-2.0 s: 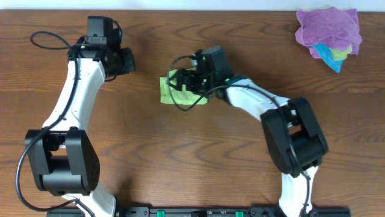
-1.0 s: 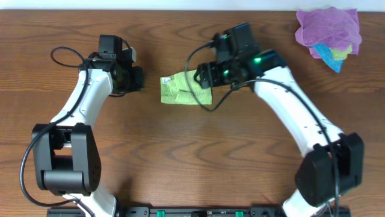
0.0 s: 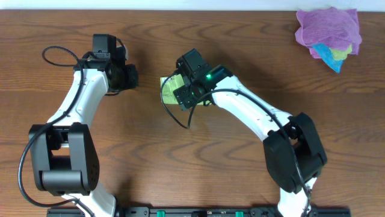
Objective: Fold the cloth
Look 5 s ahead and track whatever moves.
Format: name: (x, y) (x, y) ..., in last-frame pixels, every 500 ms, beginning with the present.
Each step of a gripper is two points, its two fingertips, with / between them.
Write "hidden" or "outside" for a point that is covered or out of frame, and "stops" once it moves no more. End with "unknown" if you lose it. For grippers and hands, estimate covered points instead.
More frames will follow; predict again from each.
robot's left gripper: (132, 80)/(136, 80) (132, 80)/(136, 80) (132, 80)/(136, 80) (132, 80)/(136, 80) (132, 80)/(136, 80) (132, 79)/(136, 79) (132, 79)/(136, 78) (114, 79)/(118, 78) (117, 83)/(125, 82) (137, 87)/(148, 85) (151, 84)/(163, 82)
robot's right gripper: (179, 101)/(197, 91) (176, 103)/(193, 92) (177, 104)/(190, 94) (180, 96)/(180, 96) (175, 86)/(175, 86) (170, 87)/(170, 87) (158, 101)/(172, 92) (152, 98)/(175, 84) (179, 85)/(206, 70) (231, 86)/(268, 71) (267, 138)/(306, 133)

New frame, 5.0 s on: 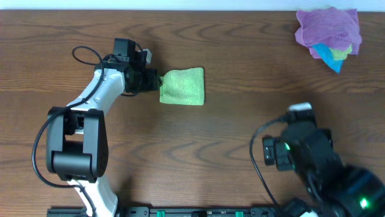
green folded cloth: (182, 87) (182, 87) (185, 86) (191, 86) (206, 87) (189, 81) (172, 74) (150, 66) (120, 54) (109, 46) (101, 43)
robot's left gripper: (151, 84)/(163, 82) (161, 90)/(174, 87) (167, 90)/(179, 85) (174, 89)/(181, 85) (191, 93)/(192, 93) (189, 92)/(189, 92) (162, 84)/(162, 84) (138, 65)/(139, 65) (105, 54)/(105, 54) (100, 47)/(100, 47) (83, 41)/(83, 41)
robot's right gripper: (267, 138)/(306, 133) (263, 145)/(300, 141) (263, 146)/(300, 142) (263, 147)/(300, 143) (264, 152)/(301, 148) (261, 148)/(298, 145) (249, 136)/(284, 133) (245, 133)/(280, 130) (245, 131)/(280, 128) (244, 132)/(278, 130) (241, 132)/(275, 131)

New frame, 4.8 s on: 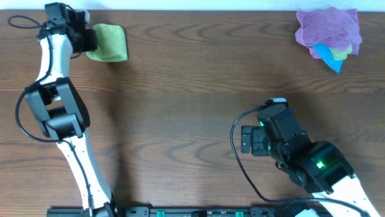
green folded cloth: (108, 43) (90, 42) stops
robot's left gripper: (93, 41)/(94, 41) (67, 42)/(79, 41) (60, 39)/(79, 36) (69, 33)/(69, 33) (74, 42)/(74, 42) (76, 53)/(76, 53) (76, 51)/(77, 51) (78, 53)/(79, 52) (78, 49)/(79, 49) (81, 41)/(81, 41) (86, 37)/(87, 37)
robot's right gripper: (243, 132)/(277, 131) (239, 130)/(272, 130) (238, 130)/(271, 130) (240, 128)/(273, 129) (243, 124)/(277, 125) (249, 122)/(283, 123) (249, 122)/(282, 123) stops

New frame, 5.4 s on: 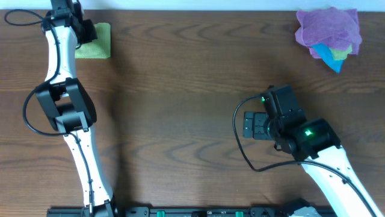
robot's left gripper: (89, 36)/(89, 36) (89, 41)/(90, 41) (89, 39)/(90, 39) (89, 37)/(89, 37) (85, 24)/(86, 24) (79, 11)/(80, 11) (77, 7)/(78, 6) (67, 36)/(68, 36) (12, 82)/(32, 80) (10, 76)/(69, 75) (10, 76)/(69, 75)
robot's right gripper: (247, 121)/(280, 122) (247, 121)/(280, 122) (247, 121)/(280, 122) (247, 121)/(279, 123) (246, 125)/(279, 126) (248, 111)/(282, 111) (282, 128)/(323, 129) (302, 161)/(344, 161) (302, 159)/(345, 159) (302, 163)/(344, 162) (302, 163)/(344, 163)

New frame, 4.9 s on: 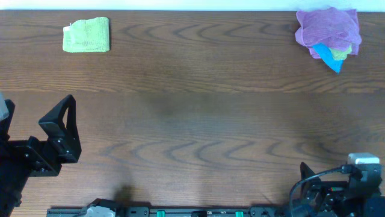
robot's left gripper: (11, 76)/(70, 75) (8, 82)/(68, 79) (29, 118)/(80, 113) (69, 118)/(108, 119) (88, 119)/(120, 122) (93, 120)/(125, 123) (95, 126)/(126, 127) (91, 129)/(121, 126) (91, 128)/(120, 125) (84, 124)/(116, 121) (83, 124)/(115, 121)

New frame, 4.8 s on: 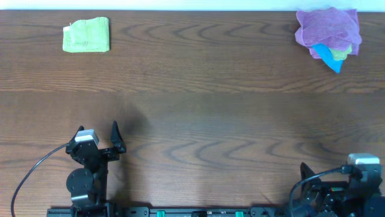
robot's right gripper: (302, 163)/(345, 163) (302, 163)/(345, 163) (302, 163)/(345, 163) (308, 159)/(352, 161) (289, 137)/(329, 137) (274, 138)/(308, 136) (271, 140)/(304, 138) (269, 142)/(301, 141) stops

